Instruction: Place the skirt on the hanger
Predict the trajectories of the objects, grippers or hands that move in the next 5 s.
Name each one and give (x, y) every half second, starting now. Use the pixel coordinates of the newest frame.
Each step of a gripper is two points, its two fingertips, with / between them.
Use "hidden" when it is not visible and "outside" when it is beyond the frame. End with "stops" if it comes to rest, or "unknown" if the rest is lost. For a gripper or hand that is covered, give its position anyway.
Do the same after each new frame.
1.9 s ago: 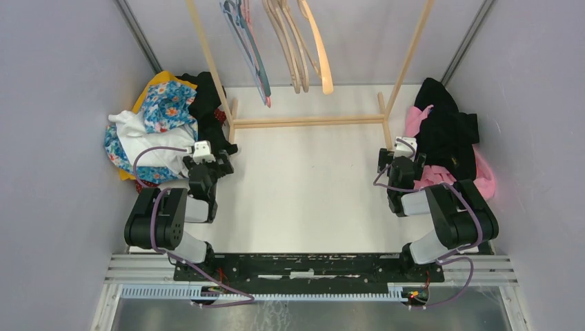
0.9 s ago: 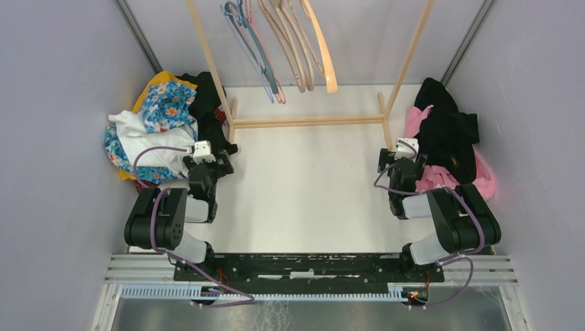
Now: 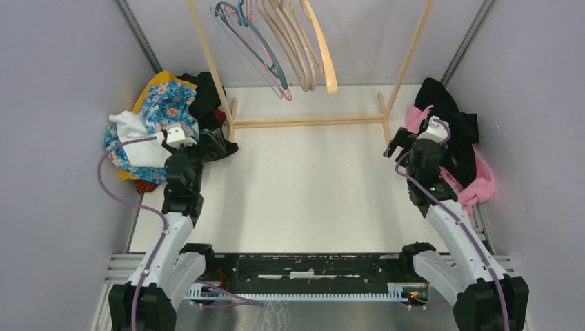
blue floral skirt: (154, 131) (154, 131) (154, 131) (154, 131) (154, 131) (154, 131) (154, 131) (159, 132) (192, 145) (258, 166) (286, 180)
white garment: (154, 146) (154, 146) (154, 146) (154, 146) (154, 146) (154, 146) (154, 146) (163, 156) (181, 200) (187, 216) (189, 221)
robot's left gripper: (193, 135)/(218, 129) (194, 129)/(214, 120) (216, 147)/(231, 134) (189, 138)/(208, 120) (147, 135)/(166, 114) (151, 137)/(168, 121) (159, 124)/(159, 124) (168, 106)/(168, 106) (193, 91)/(193, 91) (243, 107)/(243, 107) (296, 124)/(296, 124)
robot's right gripper: (392, 142)/(419, 151) (374, 154)/(399, 158) (370, 158)/(393, 162) (362, 166)/(384, 171) (354, 161)/(373, 164) (349, 161)/(367, 165) (344, 163)/(362, 166) (345, 163)/(364, 165) (351, 166)/(371, 166) (352, 165)/(372, 165) (338, 185)/(352, 181)

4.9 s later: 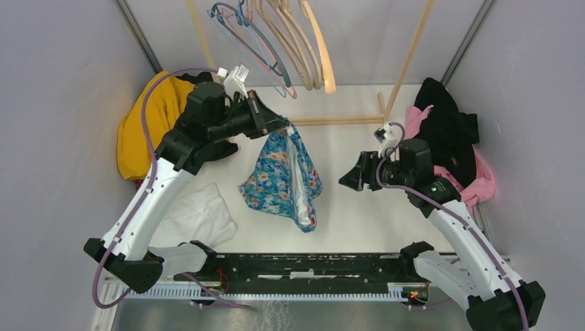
blue floral skirt: (282, 178) (301, 185) (306, 187) stops
white garment: (189, 221) (189, 221) (189, 221) (189, 221) (189, 221) (190, 221) (205, 157) (176, 134) (165, 138) (163, 141) (160, 140)
robot's left gripper: (289, 123)/(289, 123) (337, 151)/(341, 151) (259, 167)/(285, 160) (207, 212)/(225, 192) (209, 220)/(224, 201) (214, 213)/(214, 213) (200, 143)/(200, 143) (152, 90)/(152, 90) (147, 113)/(159, 101) (149, 126)/(164, 110) (205, 160)/(222, 151)
robot's right gripper: (340, 180)/(354, 177) (360, 178)/(381, 174) (355, 183)/(376, 178) (351, 190)/(370, 185) (351, 195)/(370, 188) (351, 197)/(369, 189) (349, 196)/(367, 188) (348, 193)/(366, 185) (345, 185)/(364, 180) (343, 178)/(356, 177) (333, 171)/(345, 167)

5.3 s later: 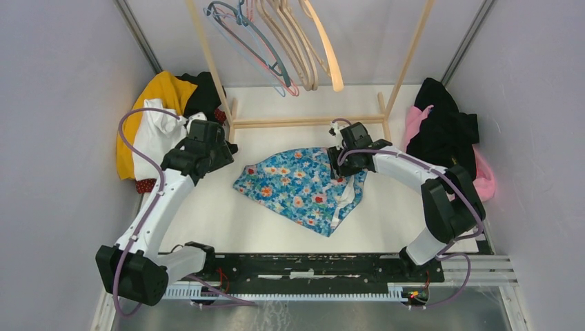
robot's left gripper: (211, 165)/(227, 157) (211, 164)/(227, 157) (211, 165)/(227, 158) (223, 168)/(236, 163) (274, 216)/(288, 218) (313, 212)/(328, 215) (316, 219)/(331, 223) (313, 222)/(313, 222) (297, 201)/(297, 201) (295, 200)/(295, 200) (298, 177)/(298, 177)
robot's right gripper: (333, 176)/(343, 173) (340, 176)/(342, 175) (336, 180)/(348, 175) (335, 180)/(345, 177) (339, 169)/(351, 166) (339, 179)/(350, 176) (354, 174)/(365, 173) (353, 176)/(364, 176) (356, 172)/(369, 173) (355, 180)/(368, 181) (355, 184)/(368, 185)

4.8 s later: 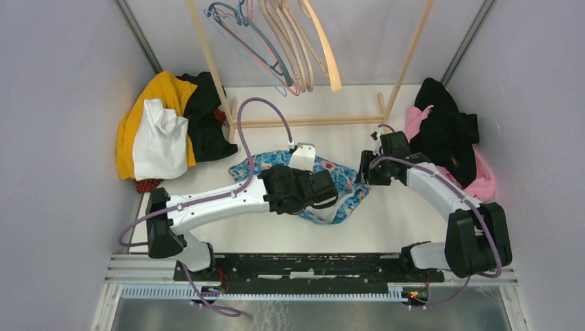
blue floral skirt: (305, 184) (305, 187) (300, 190) (301, 195) (306, 196) (306, 197) (309, 199) (311, 201) (312, 204) (310, 204) (307, 205)
robot's left gripper: (294, 191)/(294, 191) (298, 161)/(298, 161) (302, 184)/(302, 184) (316, 210)/(316, 210) (306, 205)/(306, 205) (306, 207)/(306, 207) (333, 217)/(333, 217) (320, 205)/(320, 205) (318, 206)/(318, 206) (313, 206)/(313, 206) (311, 207)/(311, 207)
robot's right gripper: (356, 182)/(369, 183) (356, 187)/(368, 187) (345, 190)/(357, 187) (345, 192)/(359, 189) (354, 190)/(370, 189) (353, 185)/(369, 185) (353, 188)/(367, 187) (344, 198)/(359, 199) (345, 199)/(363, 205) (350, 193)/(367, 203) (350, 188)/(361, 194)

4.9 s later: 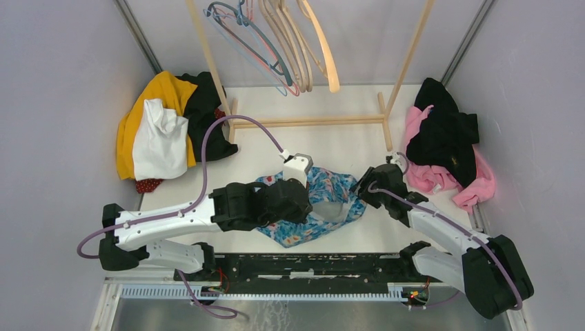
blue floral skirt: (307, 205) (305, 205) (310, 201) (316, 197) (317, 199) (318, 201) (319, 201) (316, 191) (299, 162) (276, 133) (281, 162)
robot's left gripper: (311, 207)/(311, 207) (311, 208)/(311, 208) (308, 214)/(309, 214) (339, 257)/(349, 264) (333, 241)/(349, 251) (350, 234)/(366, 244) (338, 236)/(349, 243) (330, 234)/(330, 234) (292, 154)/(292, 154) (235, 98)/(235, 98) (271, 186)/(271, 186)
robot's right gripper: (351, 189)/(362, 195) (349, 186)/(352, 188) (355, 157)/(355, 157) (374, 156)/(374, 156) (374, 159)/(374, 159) (376, 162)/(376, 162) (377, 163)/(377, 163) (377, 162)/(377, 162) (371, 113)/(371, 113) (337, 60)/(337, 60) (344, 131)/(344, 131)

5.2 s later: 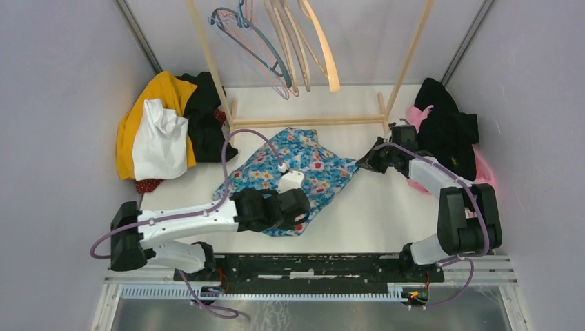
blue floral skirt: (286, 180) (298, 189) stops
pink wire hanger: (256, 50) (260, 48) (257, 48) (256, 49) (256, 49) (257, 49) (259, 48) (261, 47) (266, 45) stops
robot's left gripper: (291, 217)/(291, 217) (312, 233)/(325, 239) (290, 220)/(303, 222) (306, 236)/(318, 239) (293, 213)/(308, 216) (266, 214)/(292, 218) (263, 213)/(289, 217) stops
robot's right gripper: (358, 163)/(358, 163) (370, 157)/(381, 163) (357, 153)/(362, 156) (360, 123)/(367, 125) (332, 117)/(337, 114) (274, 92)/(279, 90) (268, 74)/(271, 73) (266, 60)/(268, 60) (269, 67)/(273, 65) (280, 65)/(285, 63) (284, 68)/(293, 66)

